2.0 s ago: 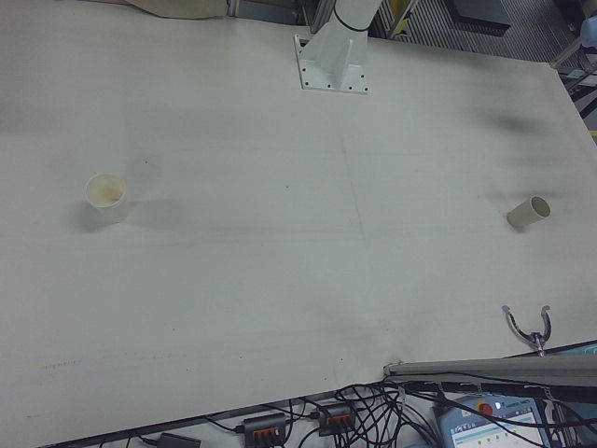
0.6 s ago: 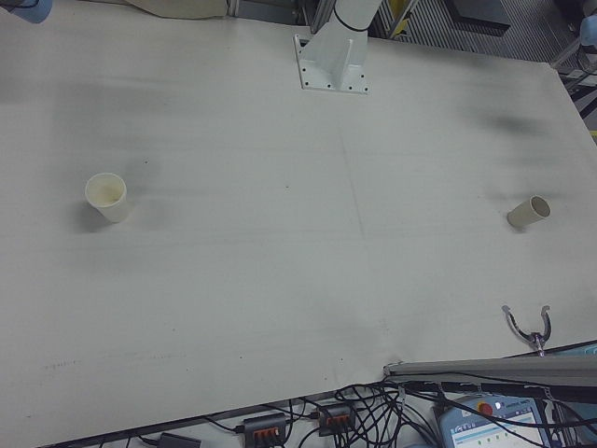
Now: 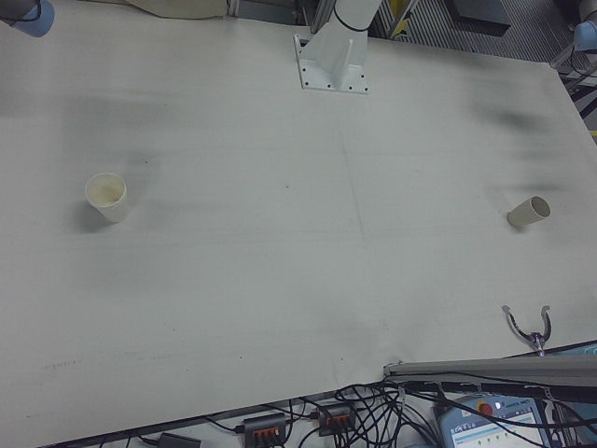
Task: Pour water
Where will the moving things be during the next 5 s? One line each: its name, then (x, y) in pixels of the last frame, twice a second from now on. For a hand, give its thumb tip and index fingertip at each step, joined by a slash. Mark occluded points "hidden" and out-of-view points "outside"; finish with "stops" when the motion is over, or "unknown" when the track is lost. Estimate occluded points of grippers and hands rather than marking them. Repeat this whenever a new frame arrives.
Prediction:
left robot hand: outside (15, 60)/(0, 163) (15, 52)/(0, 154) (15, 43)/(0, 145) outside outside outside outside outside outside outside
right robot hand: outside outside outside (562, 164)/(595, 216) (551, 169)/(595, 219) (542, 172)/(594, 221) (538, 173)/(586, 222) (534, 175)/(580, 223) (530, 182)/(579, 227) (526, 188)/(576, 230) (521, 189)/(570, 233)

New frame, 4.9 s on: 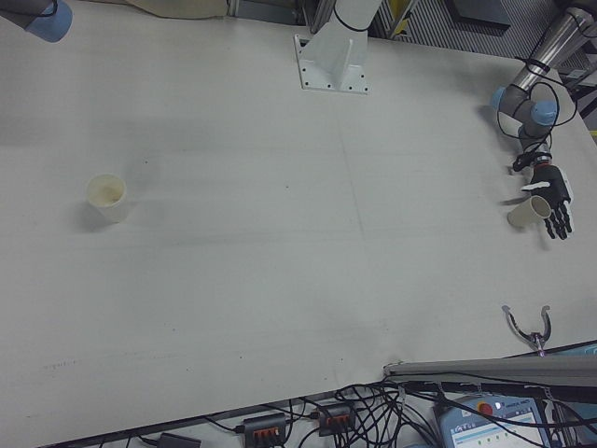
beige paper cup: (529, 212) (529, 212) (529, 212) (529, 212) (530, 212) (532, 212) (533, 212) (537, 210) (542, 209) (547, 207) (554, 204)
right robot hand: (521, 189)/(571, 232) (517, 193)/(565, 236) (515, 196)/(561, 239) (515, 199)/(558, 242) (515, 202)/(556, 242) (520, 205)/(554, 237) (521, 205)/(543, 230) (527, 203)/(547, 230) (533, 201)/(553, 231) (539, 199)/(559, 231) (545, 196)/(565, 225)

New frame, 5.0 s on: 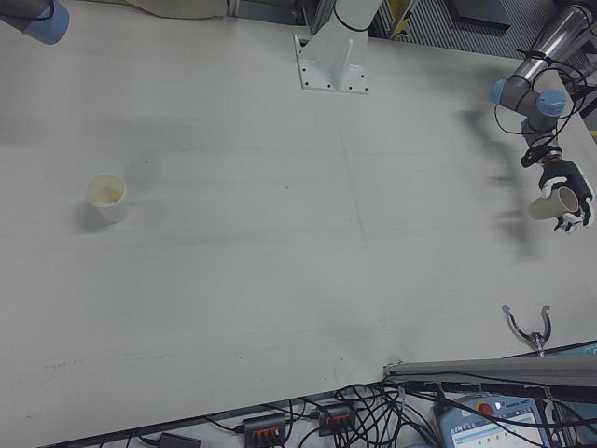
beige paper cup: (554, 203) (557, 201) (560, 199) (562, 197) (562, 195) stops
left robot hand: outside outside outside outside outside outside outside (35, 145)/(0, 256) (49, 151)/(0, 258) (65, 167)/(0, 268) (76, 161)/(18, 262)
right robot hand: (545, 196)/(565, 225) (548, 194)/(569, 221) (552, 192)/(573, 217) (553, 190)/(575, 214) (553, 188)/(575, 212) stops

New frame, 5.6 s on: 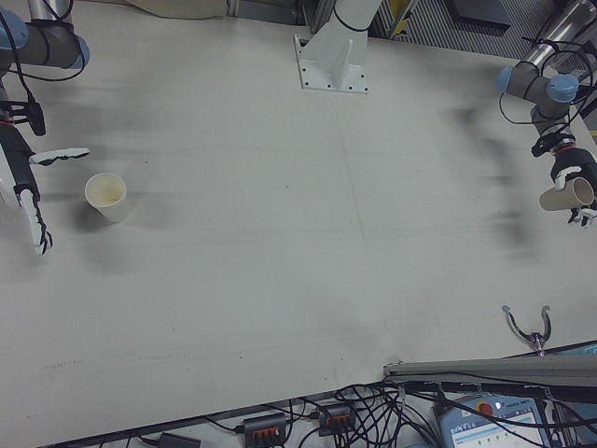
beige paper cup: (567, 194) (568, 194) (569, 193) (571, 193) (574, 191) (577, 190) (579, 188) stops
left robot hand: (90, 151)/(41, 254) (95, 154)/(46, 254) (100, 157)/(50, 253) (105, 158)/(55, 253) (105, 157)/(58, 252) (106, 156)/(61, 251) (109, 156)/(65, 252) (115, 159)/(71, 253) (122, 162)/(78, 255) (127, 165)/(84, 255) (131, 170)/(99, 249)
right robot hand: (559, 189)/(581, 212) (560, 188)/(582, 212) (561, 188)/(583, 212) (562, 187)/(585, 211) (566, 185)/(589, 209) (569, 183)/(593, 207) (571, 182)/(595, 206) stops

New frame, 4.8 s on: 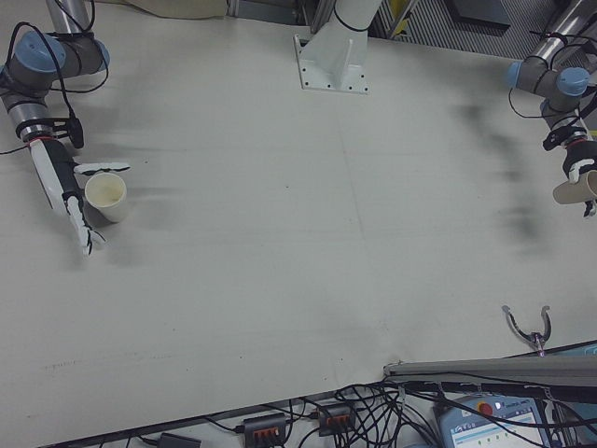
white paper cup: (107, 197) (109, 194) (109, 194) (106, 195) (88, 192) (65, 193) (32, 202) (53, 167) (105, 125) (174, 113) (241, 129)
beige paper cup: (580, 188) (582, 186) (582, 186) (584, 186) (588, 185) (592, 183) (595, 178) (595, 177) (595, 177) (594, 178) (575, 182)
left robot hand: (130, 166)/(88, 255) (133, 174)/(114, 241) (131, 179)/(123, 228) (124, 181)/(117, 219) (111, 179)/(98, 219) (93, 180)/(76, 224) (69, 187)/(48, 240) (80, 141)/(53, 223) (117, 91)/(99, 191) (177, 86)/(201, 162) (245, 107)/(281, 178)
right robot hand: (573, 181)/(595, 205) (574, 180)/(595, 204) (575, 180)/(595, 203) (576, 180)/(595, 203) (581, 179)/(595, 203) (587, 176)/(595, 201) (595, 171)/(595, 196) (595, 169)/(595, 195) (595, 169)/(595, 195) (594, 169)/(595, 196) (569, 173)/(583, 200)

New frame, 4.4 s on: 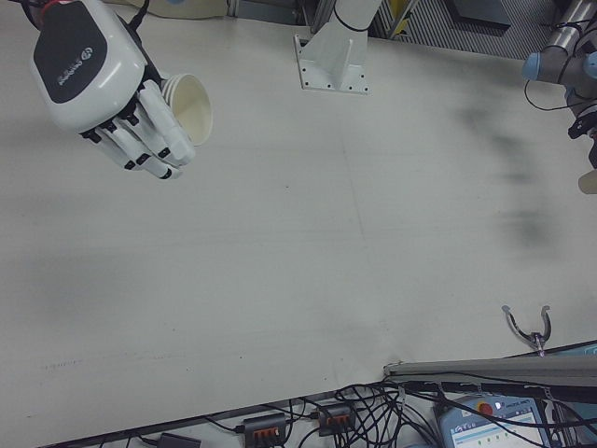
white paper cup: (165, 111) (232, 127) (262, 137) (269, 144) (276, 150) (294, 155) (320, 159) (318, 159) (343, 149) (349, 144) (306, 150)
beige paper cup: (595, 177) (578, 181) (537, 181) (481, 178) (426, 176) (393, 172) (378, 166) (370, 173) (366, 178) stops
left robot hand: (168, 83)/(190, 160) (236, 104)/(270, 176) (267, 116)/(306, 187) (275, 122)/(313, 195) (282, 129)/(320, 203) (301, 133)/(338, 208) (328, 136)/(366, 211) (329, 136)/(352, 218) (355, 124)/(371, 212) (361, 119)/(373, 208) (320, 130)/(329, 216)
right robot hand: (595, 168)/(595, 195) (572, 172)/(585, 199) (528, 171)/(544, 198) (471, 167)/(484, 194) (414, 163)/(423, 190) (380, 158)/(387, 185) (363, 152)/(370, 179) (356, 157)/(362, 185) (352, 163)/(358, 190) stops

